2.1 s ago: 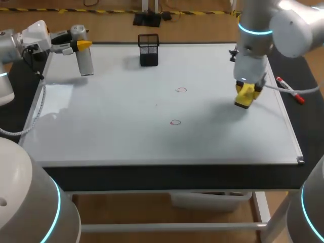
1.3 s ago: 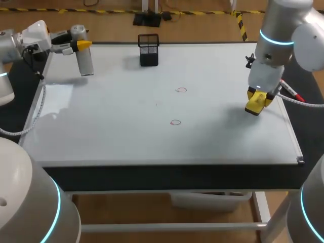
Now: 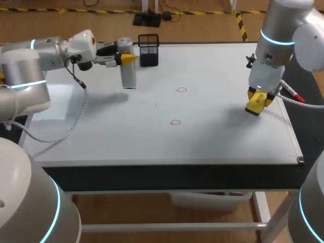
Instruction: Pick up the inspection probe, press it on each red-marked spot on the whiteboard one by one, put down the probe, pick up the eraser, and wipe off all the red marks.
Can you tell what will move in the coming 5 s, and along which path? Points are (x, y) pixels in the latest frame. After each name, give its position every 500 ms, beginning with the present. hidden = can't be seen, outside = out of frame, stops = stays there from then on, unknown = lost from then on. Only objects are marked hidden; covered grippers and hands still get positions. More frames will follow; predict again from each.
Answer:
gray cylindrical inspection probe: (128, 63) (146, 64) (164, 65) (183, 66) (184, 67) (184, 68) (184, 68) (184, 68) (178, 60) (151, 62) (125, 64)
robot's left gripper: (132, 49) (160, 51) (181, 52) (189, 52) (191, 54) (191, 55) (191, 55) (191, 55) (184, 46) (155, 44) (123, 46)

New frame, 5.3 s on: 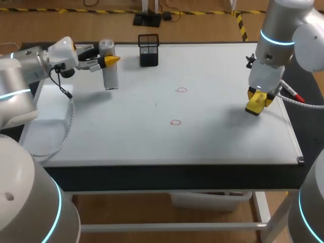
yellow whiteboard eraser: (257, 102) (250, 99) (226, 92) (195, 87) (170, 86) (171, 87) (174, 88) (183, 87) (193, 87) (207, 88) (220, 88)
robot's right gripper: (260, 101) (257, 100) (226, 89) (191, 83) (170, 84) (170, 85) (174, 86) (182, 85) (192, 86) (197, 82) (217, 82)

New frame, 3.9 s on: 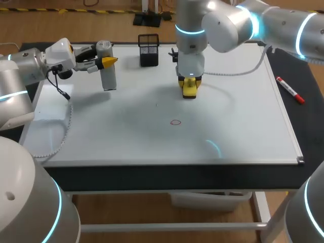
gray cylindrical inspection probe: (107, 66) (107, 66) (107, 66) (107, 66) (107, 66) (107, 66) (113, 69) (130, 76) (155, 89) (170, 97) (177, 100)
yellow whiteboard eraser: (190, 87) (204, 87) (218, 88) (233, 89) (246, 95) (249, 97) stops
robot's left gripper: (110, 51) (110, 51) (110, 51) (110, 51) (110, 51) (110, 51) (112, 52) (133, 62) (162, 78) (178, 86) (185, 88)
robot's right gripper: (190, 85) (195, 84) (213, 81) (235, 87) (249, 94) stops

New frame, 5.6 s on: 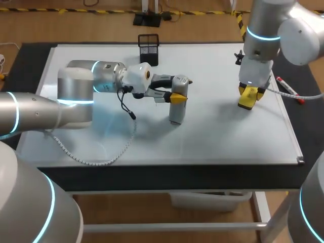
gray cylindrical inspection probe: (178, 99) (179, 99) (180, 96) (155, 90) (130, 84) (117, 83) (106, 82) stops
yellow whiteboard eraser: (249, 97) (249, 97) (249, 97) (249, 97) (249, 97) (249, 97) (249, 97) (232, 102) (198, 108) (171, 117) (162, 123)
robot's left gripper: (186, 89) (187, 89) (188, 85) (167, 76) (136, 70) (114, 68) (109, 69) stops
robot's right gripper: (251, 95) (251, 95) (251, 95) (251, 95) (251, 95) (251, 95) (251, 95) (234, 100) (200, 106) (172, 115) (163, 121)

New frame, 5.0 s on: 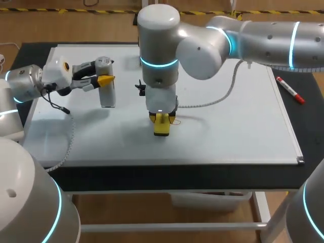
yellow whiteboard eraser: (162, 123) (168, 124) (174, 125) (183, 125) (187, 121) (175, 115) (166, 120) (168, 123) (177, 123) (186, 123) (178, 117)
robot's right gripper: (163, 121) (167, 122) (175, 123) (184, 122) (190, 120) (174, 110) (165, 118) (168, 121) (177, 121) (187, 120) (180, 112)

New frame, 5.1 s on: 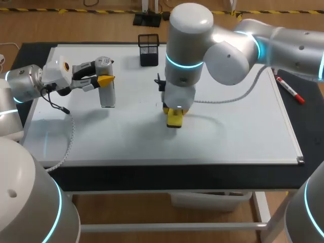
yellow whiteboard eraser: (175, 115) (159, 119) (161, 122) (170, 122) (183, 122) (190, 120) (194, 117) (200, 107) (205, 94) (204, 81) (202, 75)
robot's right gripper: (176, 112) (159, 116) (160, 119) (170, 119) (184, 119) (192, 119) (197, 113) (198, 113) (206, 93) (205, 78) (202, 72)

